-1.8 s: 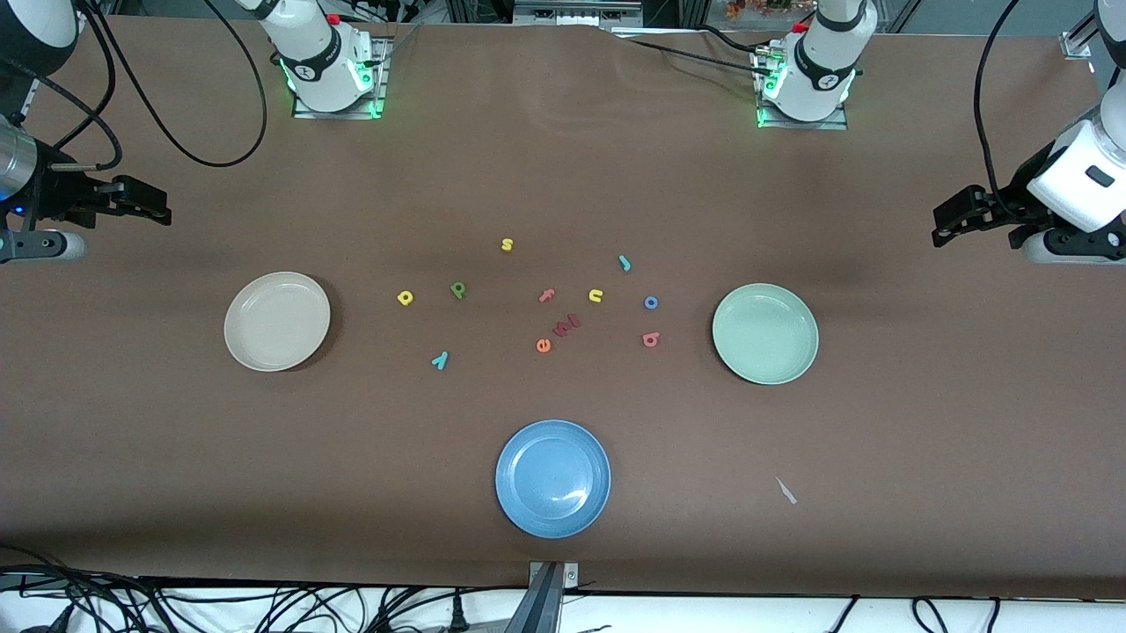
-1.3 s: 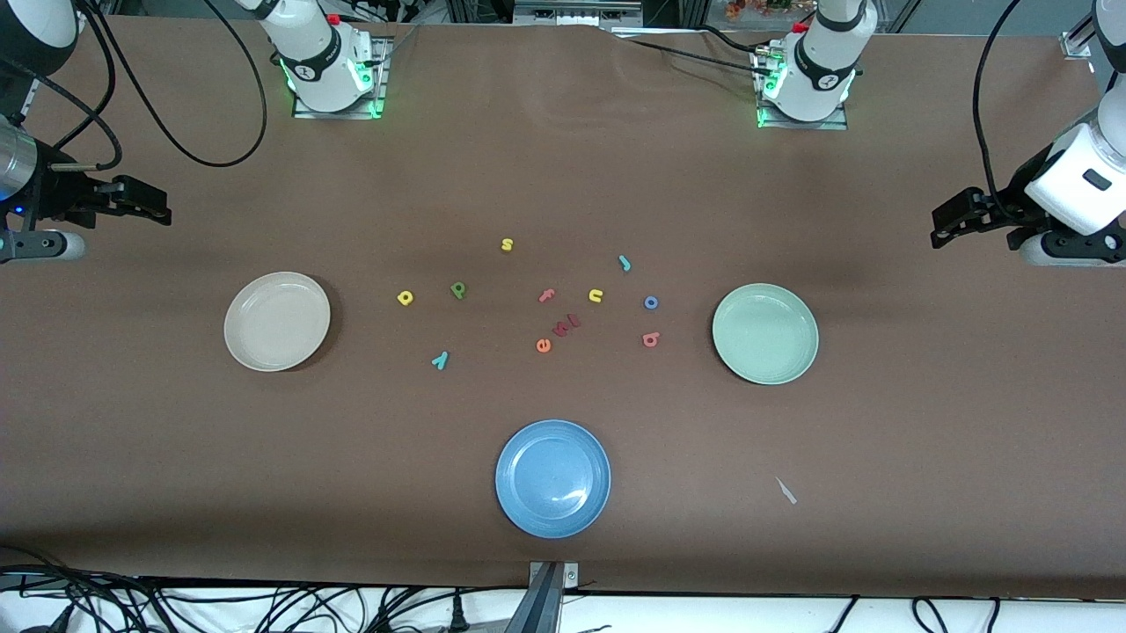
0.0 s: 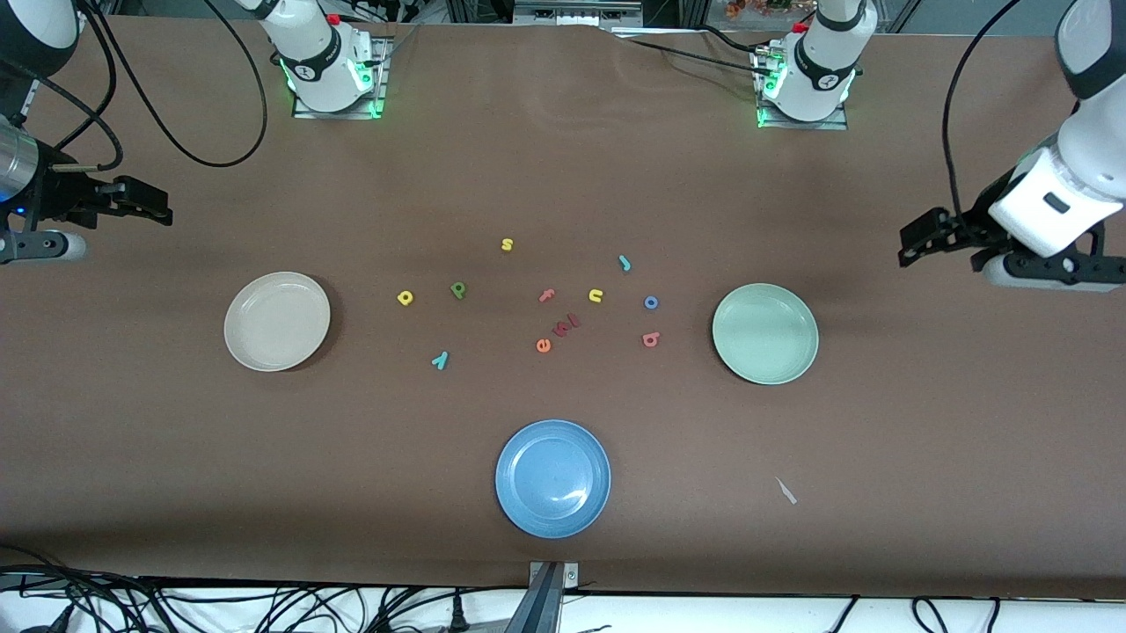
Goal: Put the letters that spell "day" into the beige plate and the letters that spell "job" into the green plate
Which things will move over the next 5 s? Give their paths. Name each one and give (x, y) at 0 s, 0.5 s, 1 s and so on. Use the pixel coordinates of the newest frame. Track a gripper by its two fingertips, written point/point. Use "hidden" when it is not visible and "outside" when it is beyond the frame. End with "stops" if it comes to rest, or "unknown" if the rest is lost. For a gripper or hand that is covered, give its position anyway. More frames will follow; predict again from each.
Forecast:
robot's left gripper: (904, 258)/(972, 263) (827, 289)/(890, 287) (732, 271)/(793, 275) (651, 273)/(704, 285) (631, 282)/(675, 307) (648, 309)/(676, 348) (643, 319)/(659, 361) (642, 314)/(650, 356) (643, 318)/(649, 353) (645, 332)/(646, 343) (656, 330)/(658, 342)
robot's right gripper: (99, 222)/(168, 219) (121, 234)/(187, 230) (170, 249)/(232, 242) (214, 276)/(270, 267) (265, 283)/(319, 277) (317, 279)/(368, 279) (357, 276)/(404, 274) (364, 282)/(408, 265) (366, 293)/(405, 270) (377, 307)/(413, 280) (383, 308)/(415, 284)

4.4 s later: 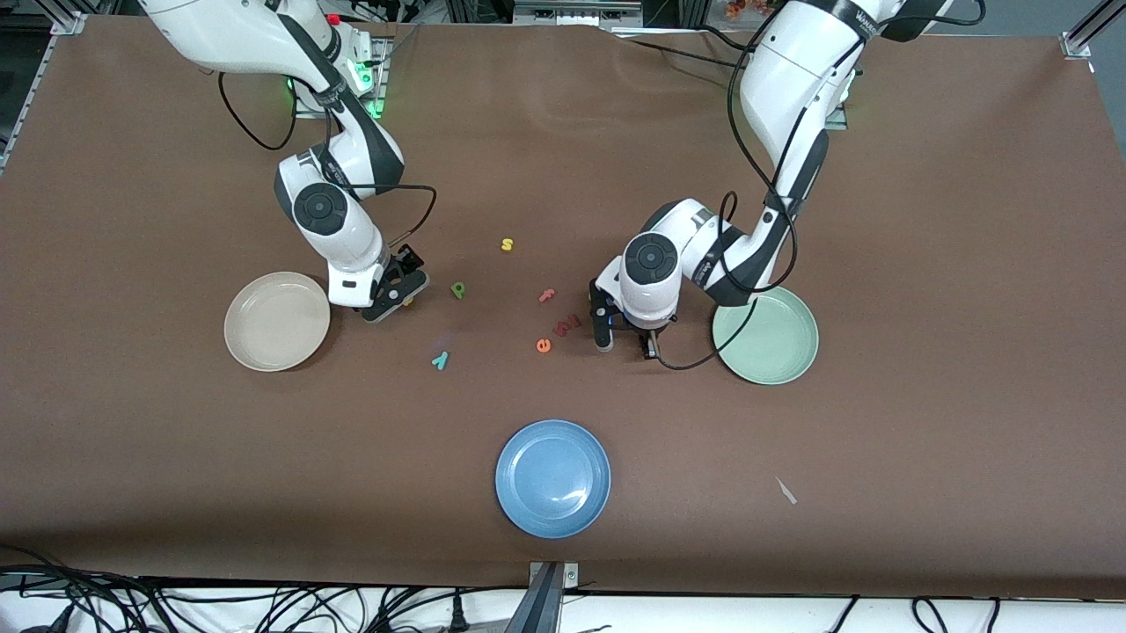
yellow letter d: (405, 297) hidden hidden hidden hidden hidden hidden hidden (341, 299) hidden hidden
robot's left gripper: (644, 328)/(647, 346) (648, 334)/(650, 346) (702, 317)/(706, 330) (767, 312)/(772, 323) (770, 314)/(775, 325) (768, 310)/(777, 327) (770, 290)/(793, 332) (716, 266)/(748, 302) (650, 242)/(694, 259) (608, 247)/(652, 243) (599, 261)/(640, 248)
robot's right gripper: (374, 305)/(411, 279) (382, 309)/(415, 283) (386, 307)/(414, 286) (392, 306)/(413, 289) (398, 304)/(413, 292) (401, 302)/(413, 293) (403, 301)/(413, 293) (376, 294)/(388, 286) (325, 303)/(339, 298) (288, 315)/(302, 312) (280, 323)/(309, 319)

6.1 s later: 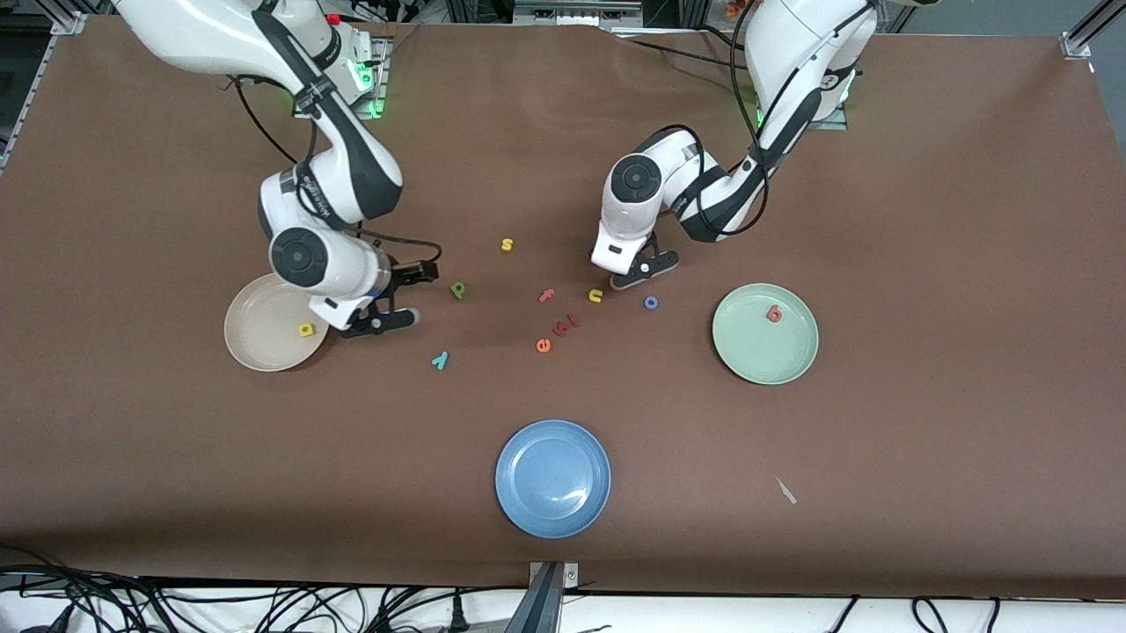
robot's left gripper: (616, 260)/(619, 259) (617, 261)/(621, 260) (651, 265)/(655, 264) (702, 286)/(706, 285) (742, 308)/(746, 308) (733, 311)/(737, 310) (726, 314)/(760, 309) (702, 300)/(753, 296) (669, 284)/(721, 286) (628, 278)/(677, 286) (626, 283)/(669, 300)
robot's right gripper: (381, 288)/(426, 278) (426, 290)/(470, 276) (428, 293)/(470, 275) (433, 298)/(473, 281) (438, 297)/(471, 283) (442, 296)/(468, 284) (444, 296)/(466, 287) (445, 296)/(463, 288) (447, 296)/(461, 290) (447, 296)/(460, 291) (436, 301)/(449, 296)

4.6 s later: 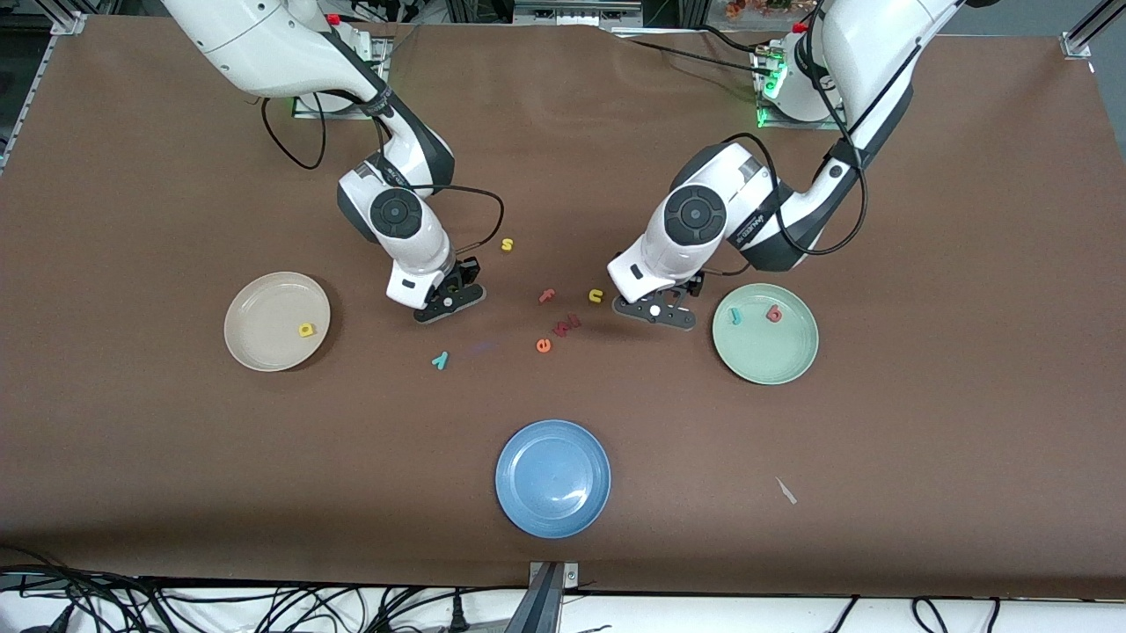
robot's left gripper: (626, 278)/(674, 289) (626, 283)/(668, 301) (642, 290)/(678, 310) (646, 295)/(678, 313) (645, 297)/(672, 314) (642, 298)/(668, 315) (647, 302)/(660, 311) (667, 309)/(677, 315) (746, 332)/(755, 342) stops
robot's right gripper: (448, 296)/(460, 291) (428, 305)/(441, 300) (349, 321)/(363, 315) (289, 326)/(302, 318) (273, 327)/(305, 309) (283, 326)/(325, 306) (310, 321)/(356, 309) (330, 309)/(378, 311) (366, 310)/(412, 321) (403, 320)/(444, 337) (414, 331)/(454, 349)

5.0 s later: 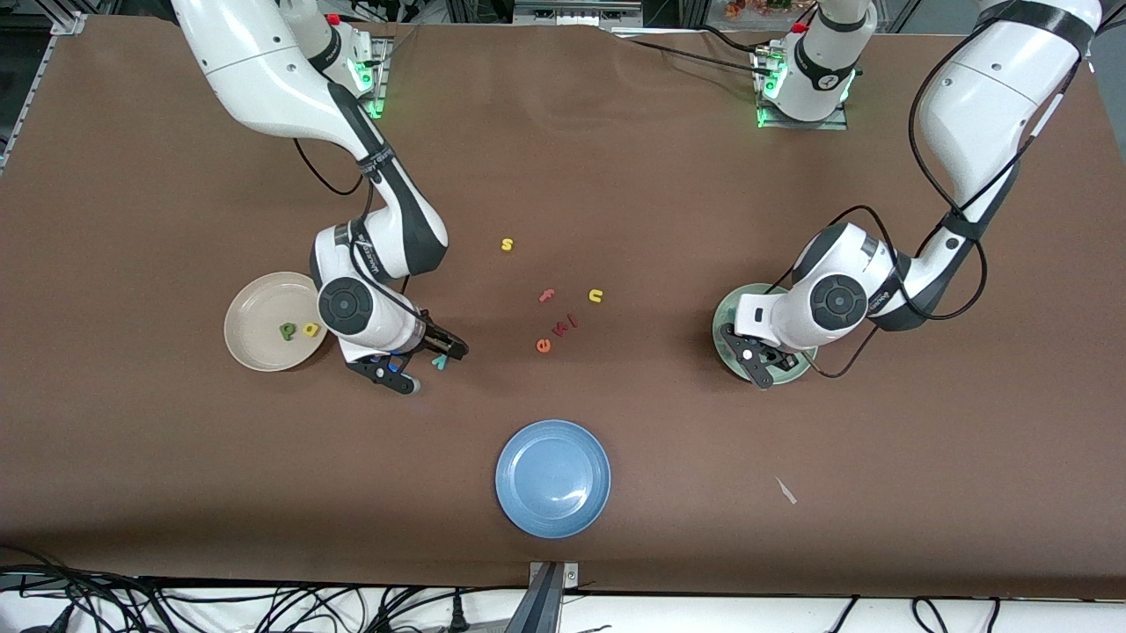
teal letter y: (440, 360) hidden hidden hidden (435, 364) (434, 365) (432, 367) (431, 368) (431, 369) (410, 361) (387, 352)
robot's left gripper: (750, 338)/(757, 348) (750, 339)/(758, 349) (750, 338)/(760, 352) (760, 333)/(789, 370) (760, 320)/(793, 357) (770, 310)/(813, 338) (777, 298)/(830, 321) (847, 298)/(911, 317) (853, 294)/(920, 308) (884, 265)/(951, 274) (870, 232)/(940, 239)
robot's right gripper: (413, 331)/(454, 349) (417, 341)/(457, 359) (421, 345)/(455, 361) (423, 348)/(449, 360) (427, 352)/(446, 361) (431, 355)/(442, 360) (435, 357)/(439, 359) (435, 357)/(439, 359) (435, 358)/(439, 360) (428, 355)/(433, 356) (381, 335)/(386, 335)

